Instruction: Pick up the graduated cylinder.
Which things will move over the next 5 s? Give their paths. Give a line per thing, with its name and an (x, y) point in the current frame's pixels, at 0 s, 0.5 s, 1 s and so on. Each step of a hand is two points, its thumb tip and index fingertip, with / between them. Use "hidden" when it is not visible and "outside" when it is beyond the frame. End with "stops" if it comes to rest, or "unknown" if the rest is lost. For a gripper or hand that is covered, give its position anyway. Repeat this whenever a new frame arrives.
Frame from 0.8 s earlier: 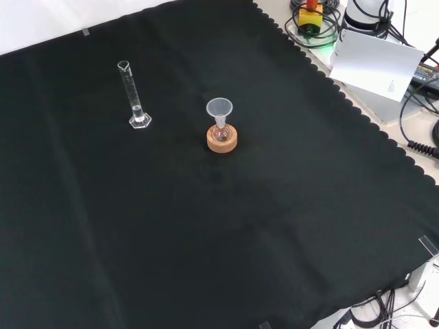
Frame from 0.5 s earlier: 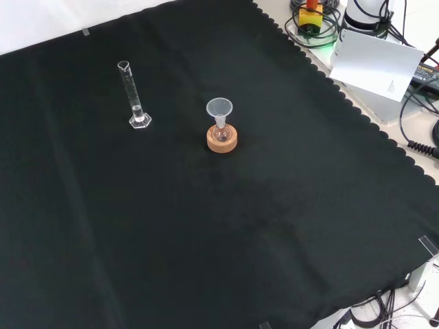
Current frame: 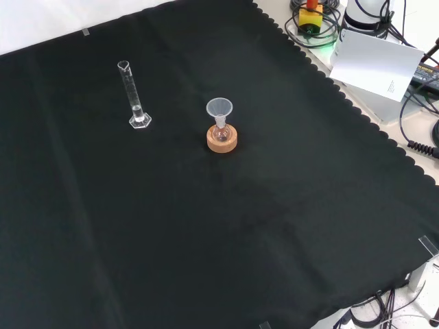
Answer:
white and black robot hand: outside outside outside (156, 27)/(113, 16) outside outside (143, 38)/(101, 30) (143, 41)/(100, 34) (144, 56)/(103, 50) (143, 71)/(103, 65) (143, 80)/(104, 76)

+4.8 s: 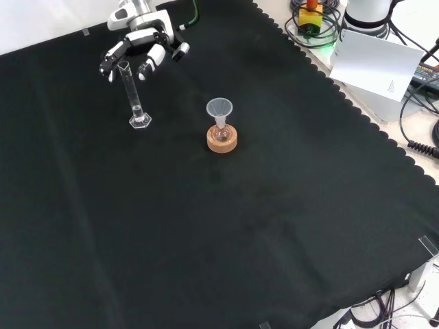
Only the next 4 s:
clear glass graduated cylinder: (133, 97) (133, 97) (134, 97) (134, 96) (133, 97) (133, 97) (136, 94) (139, 81) (142, 71)
white and black robot hand: (141, 77)/(102, 72) (144, 85)/(108, 81) (147, 92)/(113, 90) (147, 97)/(114, 95) (142, 97)/(115, 96) (141, 97)/(115, 97) (141, 95)/(124, 97) (146, 85)/(128, 86) (149, 77)/(131, 77)

